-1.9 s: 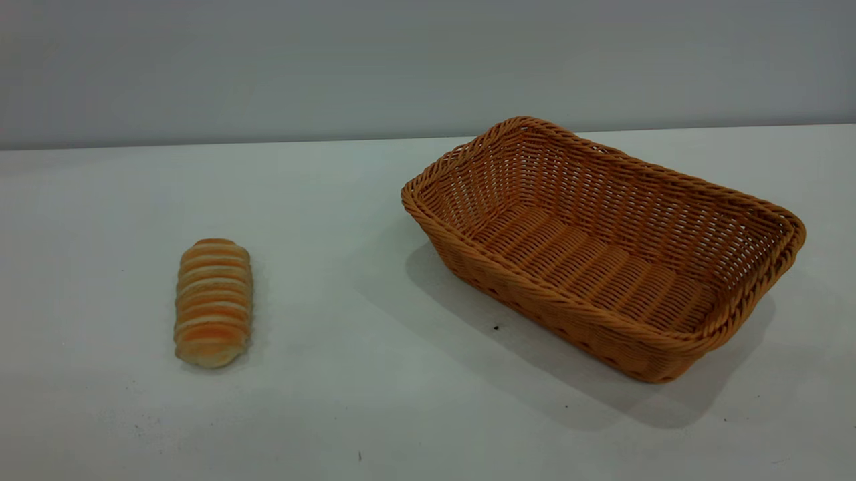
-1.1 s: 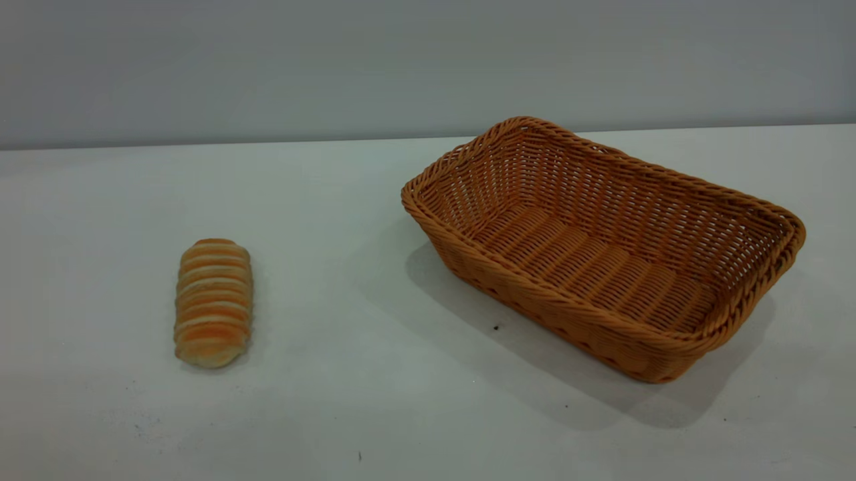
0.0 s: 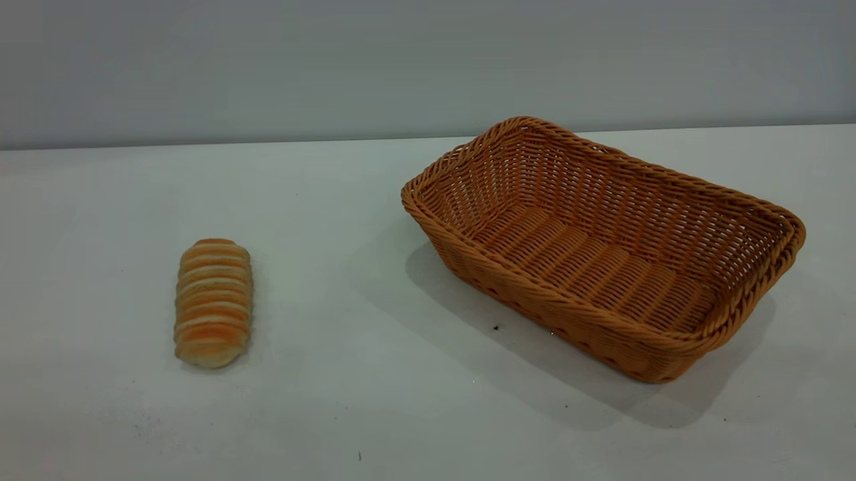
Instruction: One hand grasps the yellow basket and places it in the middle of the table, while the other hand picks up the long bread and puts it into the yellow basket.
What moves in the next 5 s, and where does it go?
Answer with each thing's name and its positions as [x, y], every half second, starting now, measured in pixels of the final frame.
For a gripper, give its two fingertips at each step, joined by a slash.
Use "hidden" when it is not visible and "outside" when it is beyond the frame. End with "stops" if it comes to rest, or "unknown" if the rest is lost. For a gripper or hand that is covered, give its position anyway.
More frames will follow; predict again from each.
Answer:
yellow-brown wicker basket: [602, 250] [602, 250] [602, 250] [602, 250] [602, 250] [543, 265] [474, 282] [407, 299] stops
robot's left gripper: outside outside outside outside outside outside outside outside outside outside [103, 274]/[158, 275]
robot's right gripper: outside outside outside [754, 283]/[815, 311] [714, 275]/[767, 303] [687, 289]/[697, 295] [561, 281]/[570, 285] [562, 256]/[608, 277] [737, 164]/[794, 170] [838, 168]/outside [843, 158]/outside

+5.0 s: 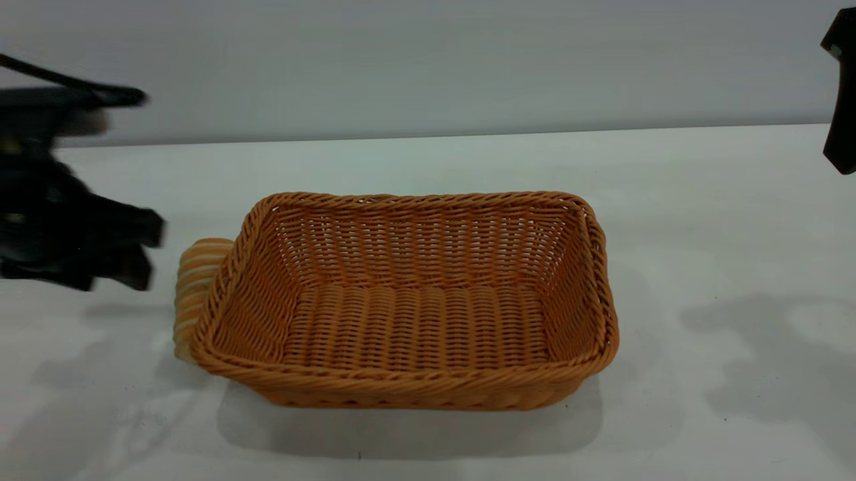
long striped bread: [213, 303] [214, 302] [217, 299] [189, 242] [162, 186] [275, 187] [309, 303] stops
robot's left gripper: [90, 275]/[146, 275] [179, 288]/[218, 295] [203, 299]/[229, 303] [204, 284]/[205, 284] [156, 181]/[157, 182] [261, 170]/[263, 171] [234, 202]/[285, 214] outside outside outside outside
robot's right gripper: [843, 158]/outside [842, 158]/outside [839, 158]/outside [838, 157]/outside [838, 157]/outside [838, 157]/outside [839, 158]/outside outside outside outside outside

